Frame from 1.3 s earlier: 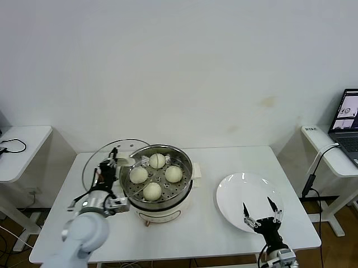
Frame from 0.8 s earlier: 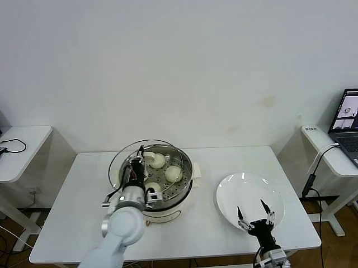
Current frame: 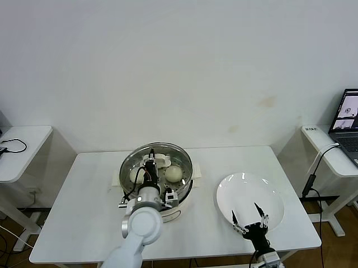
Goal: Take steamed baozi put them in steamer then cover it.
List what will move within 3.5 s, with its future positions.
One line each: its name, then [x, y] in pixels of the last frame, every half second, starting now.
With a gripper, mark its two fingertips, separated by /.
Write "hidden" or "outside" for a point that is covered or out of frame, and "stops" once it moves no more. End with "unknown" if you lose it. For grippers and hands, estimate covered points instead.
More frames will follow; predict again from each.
left gripper: [152, 149]/[153, 160] [154, 151]/[154, 162] [154, 151]/[154, 163] [153, 151]/[154, 163] [151, 149]/[152, 165] [134, 154]/[143, 171] [91, 175]/[116, 187] [68, 210]/[97, 210]
right gripper: [232, 210]/[255, 203] [231, 211]/[253, 203] [231, 212]/[253, 204] [229, 213]/[251, 205] [229, 214]/[251, 206] [228, 217]/[250, 208] [228, 218]/[250, 209] [225, 224]/[249, 216]

